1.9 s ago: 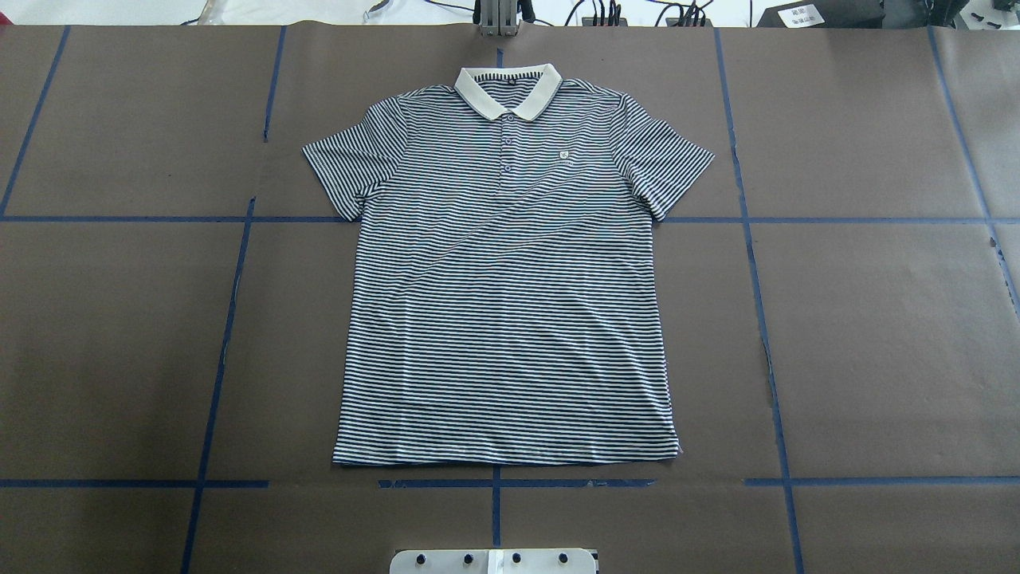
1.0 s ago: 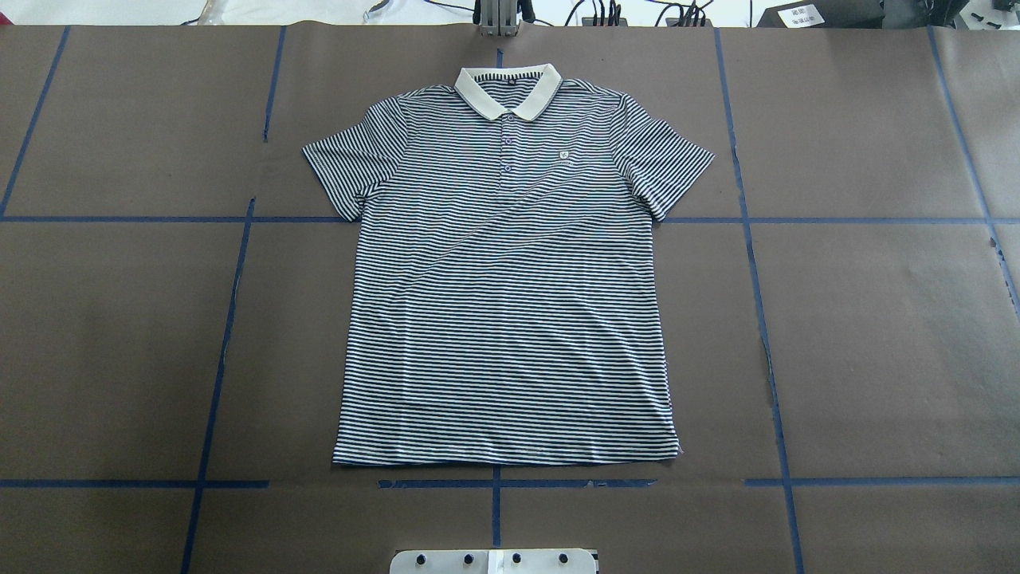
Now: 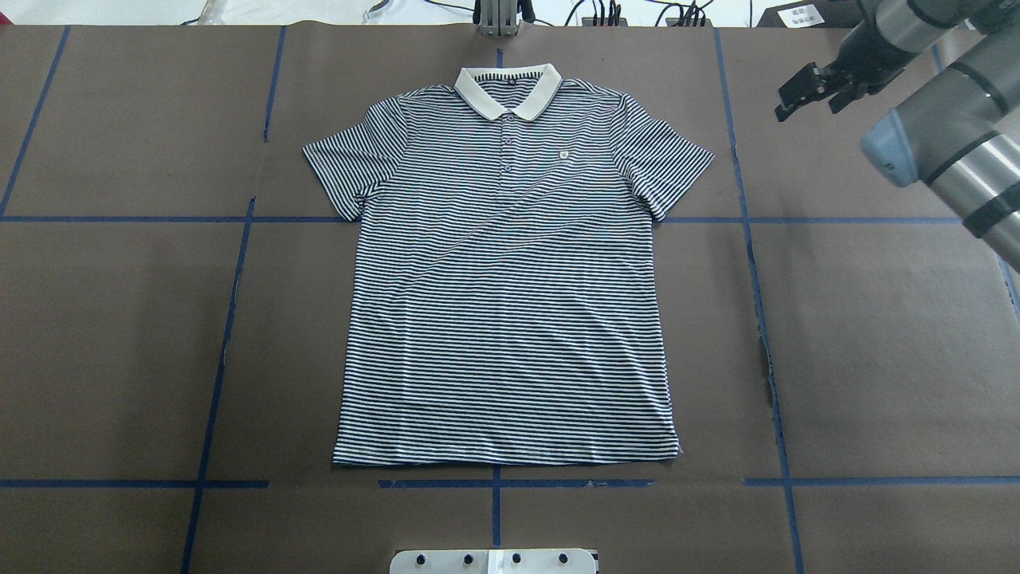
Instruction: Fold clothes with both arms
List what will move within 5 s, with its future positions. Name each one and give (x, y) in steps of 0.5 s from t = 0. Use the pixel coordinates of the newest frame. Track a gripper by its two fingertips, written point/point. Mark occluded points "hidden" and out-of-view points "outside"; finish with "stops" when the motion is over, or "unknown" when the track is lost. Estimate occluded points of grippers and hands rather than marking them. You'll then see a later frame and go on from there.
robot's left gripper: outside outside outside outside outside outside outside (90, 64)/(146, 68) (245, 119)/(300, 110) (287, 150)/(338, 144) (300, 156)/(341, 152)
robot's right gripper: (709, 129)/(758, 124) (670, 151)/(718, 147) (678, 156)/(721, 152) (687, 154)/(700, 152) (652, 135)/(652, 134) (559, 130)/(560, 130) (535, 126)/(559, 122) (553, 101)/(607, 98) (615, 111)/(673, 113) stops

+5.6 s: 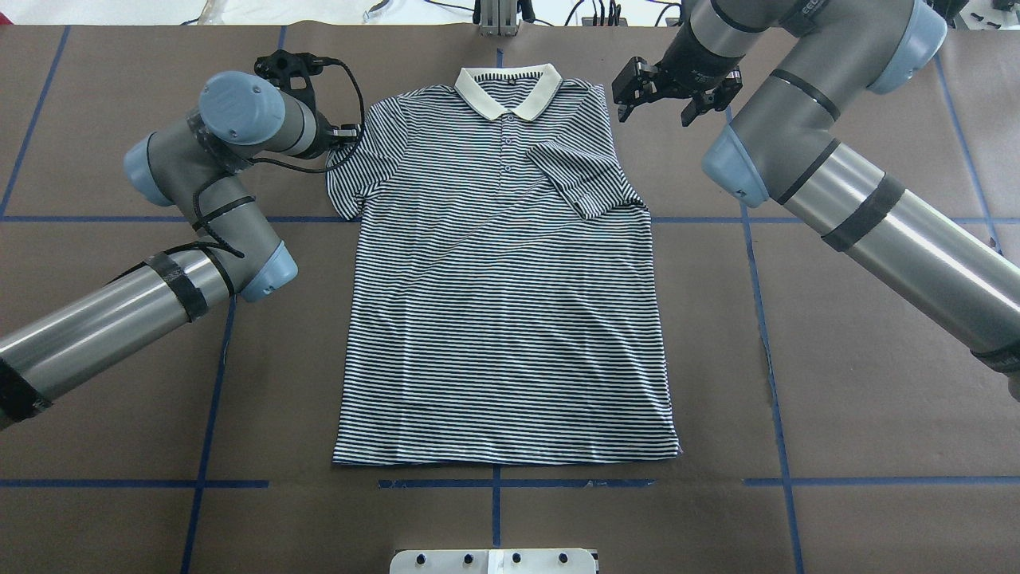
robot's left gripper: (330, 147)/(342, 146) (378, 118)/(379, 118) (436, 120)/(436, 120) (445, 147)/(473, 138) (421, 130)/(473, 114) (399, 120)/(449, 105) (403, 135)/(453, 121) (395, 154)/(447, 141) (416, 188)/(470, 175) (380, 231)/(441, 217) (336, 249)/(402, 240)
robot's right gripper: (621, 117)/(679, 121) (625, 119)/(683, 122) (631, 124)/(688, 127) (634, 125)/(690, 128) (632, 126)/(689, 129) (632, 126)/(689, 129) (632, 126)/(689, 129) (633, 127)/(690, 130) (636, 129)/(693, 132) (653, 166)/(710, 171) (671, 320)/(732, 327)

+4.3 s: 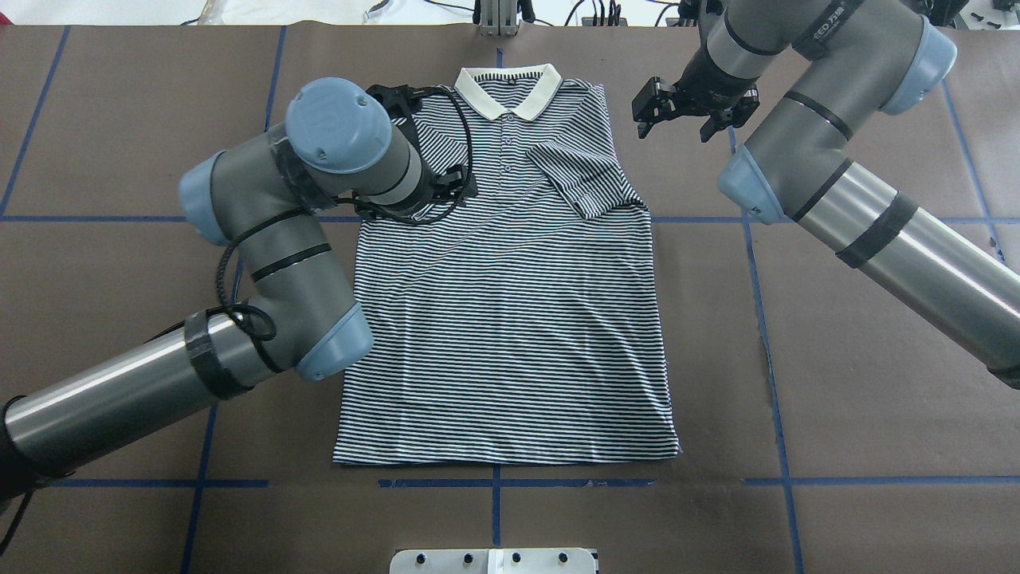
robot's left gripper: (401, 214)/(460, 200) (348, 246)/(413, 234) (331, 250)/(398, 241) (333, 249)/(400, 240) (333, 249)/(400, 240) (333, 249)/(400, 240) (330, 253)/(396, 244) (300, 354)/(365, 334) (315, 452)/(372, 428) (315, 455)/(367, 433) (319, 456)/(362, 438)
robot's right gripper: (642, 138)/(699, 141) (671, 261)/(730, 268) (648, 387)/(709, 394) (633, 431)/(694, 437) (634, 442)/(689, 447) (653, 444)/(671, 446) (659, 438)/(660, 439) (653, 429)/(654, 430) (646, 428)/(647, 428) stops

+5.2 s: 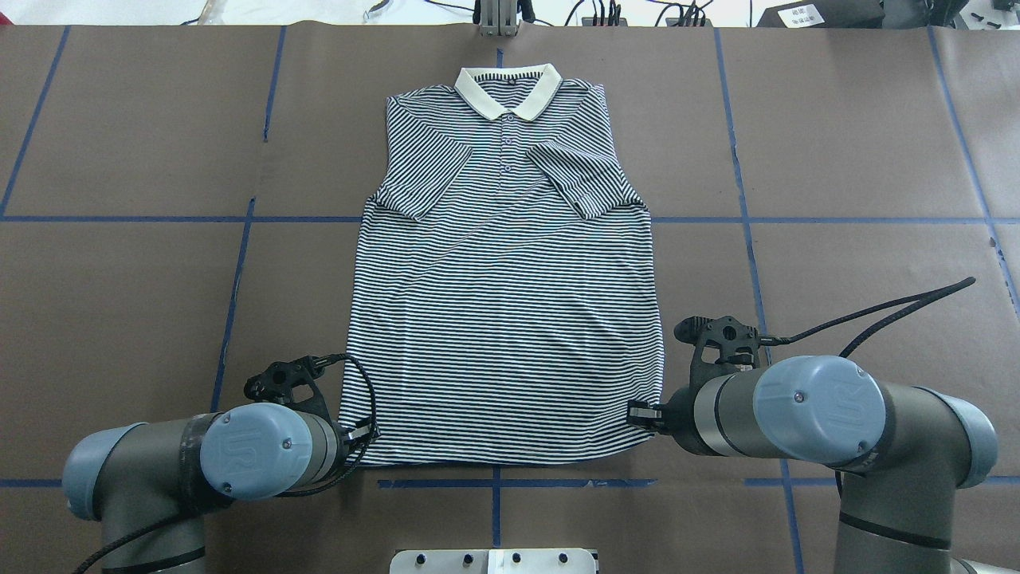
striped polo shirt: (505, 277) (506, 278) (508, 282) (510, 350) (506, 308) (503, 274) (501, 255) (500, 243) stops
robot's left gripper: (325, 455)/(361, 440) (350, 447)/(351, 447) (354, 444)/(356, 444) (337, 536)/(338, 536) (336, 460)/(337, 460) (338, 290)/(340, 289) (334, 216)/(335, 215) (335, 190)/(336, 189) (345, 183)/(346, 183) (345, 177)/(355, 173) (321, 162)/(375, 143)
robot's right gripper: (647, 422)/(648, 423) (649, 421)/(650, 421) (673, 432)/(674, 432) (695, 491)/(696, 491) (682, 388)/(684, 388) (657, 233)/(658, 233) (628, 158)/(630, 158) (626, 137)/(627, 136) (621, 134)/(622, 134) (609, 139)/(624, 137) (605, 177)/(654, 173)

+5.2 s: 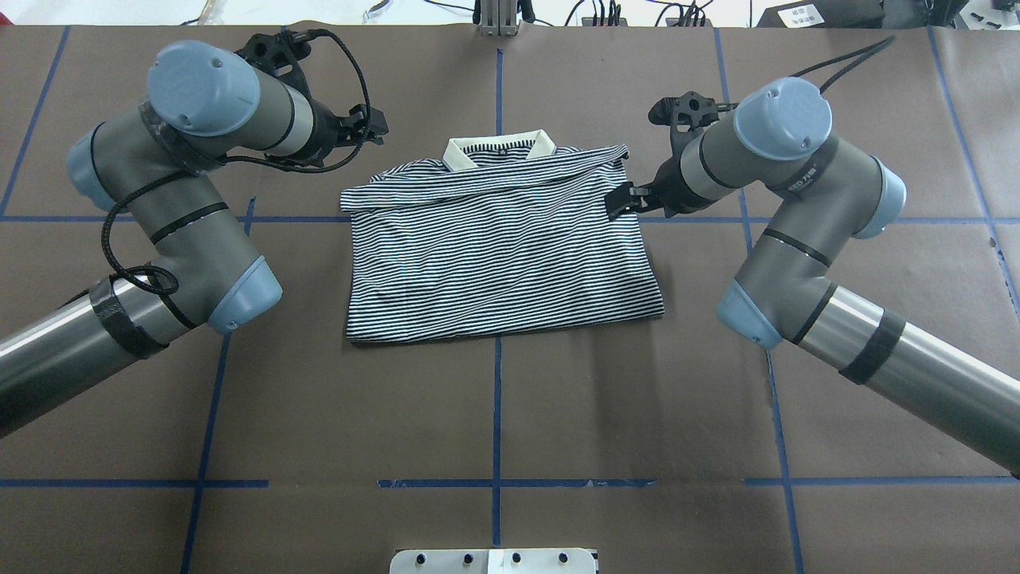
striped polo shirt: (500, 244) (500, 244) (500, 244) (515, 253) (530, 263) (582, 342) (604, 392) stops
robot's left gripper: (323, 159)/(378, 139) (327, 156)/(382, 135) (326, 156)/(381, 136) (327, 156)/(382, 135) (329, 154)/(384, 133) (330, 152)/(385, 130) (333, 154)/(389, 133) (368, 281)/(422, 251) (398, 382)/(446, 347) (397, 377)/(442, 344) (399, 374)/(438, 345)
robot's right gripper: (611, 211)/(662, 208) (621, 273)/(672, 269) (615, 300)/(662, 294) (637, 297)/(646, 296) (679, 332)/(680, 332) (705, 472)/(706, 471) (684, 563)/(698, 560) (660, 447)/(708, 444) (661, 359)/(710, 363) (658, 350)/(708, 355) (660, 350)/(709, 355)

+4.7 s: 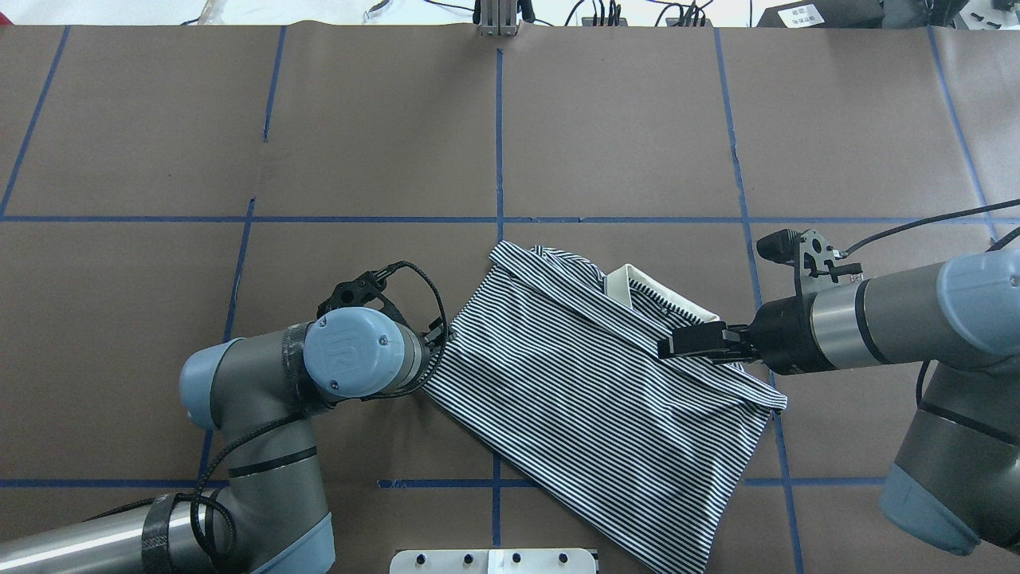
striped polo shirt: (604, 397) (604, 397) (601, 394) (587, 378) (536, 331) (500, 294) (489, 276) stops
robot's left gripper: (398, 375)/(440, 344) (402, 372)/(436, 347) (419, 360)/(421, 359) (400, 306)/(402, 305) (388, 201)/(389, 201) (419, 127)/(420, 126) (425, 103)/(432, 100) (381, 100)/(431, 81) (322, 131)/(381, 116) (304, 153)/(365, 139) (304, 157)/(365, 143)
robot's right gripper: (659, 350)/(708, 355) (660, 349)/(710, 355) (661, 349)/(711, 355) (662, 348)/(712, 354) (664, 347)/(713, 353) (663, 346)/(712, 352) (663, 346)/(713, 352) (642, 329)/(696, 336) (547, 327)/(612, 327) (505, 385)/(568, 379) (527, 401)/(587, 393)

